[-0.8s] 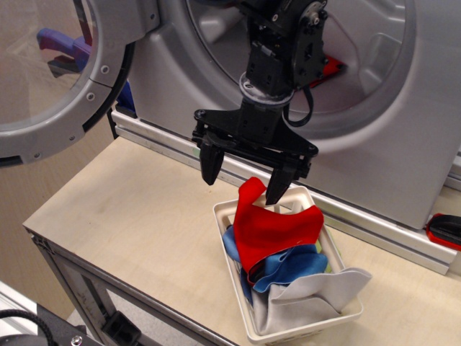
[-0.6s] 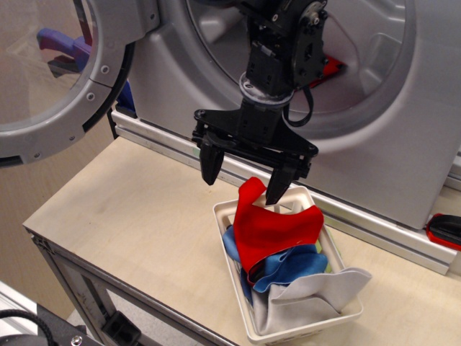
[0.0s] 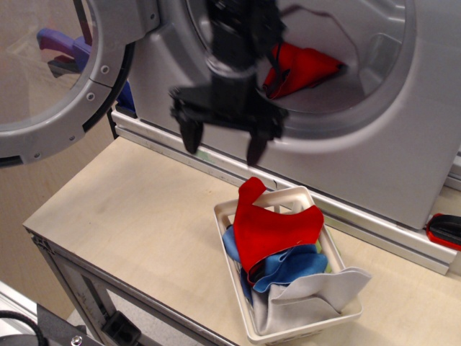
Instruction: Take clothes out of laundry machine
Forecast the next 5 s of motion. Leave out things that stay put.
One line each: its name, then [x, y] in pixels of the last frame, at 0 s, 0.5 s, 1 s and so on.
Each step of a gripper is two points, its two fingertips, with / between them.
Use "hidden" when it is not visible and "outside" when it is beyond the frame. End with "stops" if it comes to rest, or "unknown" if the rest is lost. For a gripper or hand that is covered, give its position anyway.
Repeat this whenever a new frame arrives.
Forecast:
folded red cloth: [300, 70] [300, 70] [300, 70] [300, 70] [298, 74] [302, 76] [288, 99] [285, 139] [281, 180] [282, 215] [284, 230]
black robot gripper: [192, 153]/[251, 166] [215, 117]/[273, 120] [245, 97]/[300, 99] [259, 82]/[313, 89] [261, 87]/[313, 92] [278, 90]/[300, 92] [260, 114]/[274, 117] [255, 151]/[269, 154] [250, 188]/[264, 192] [251, 227]/[263, 231] [250, 235]/[275, 242]

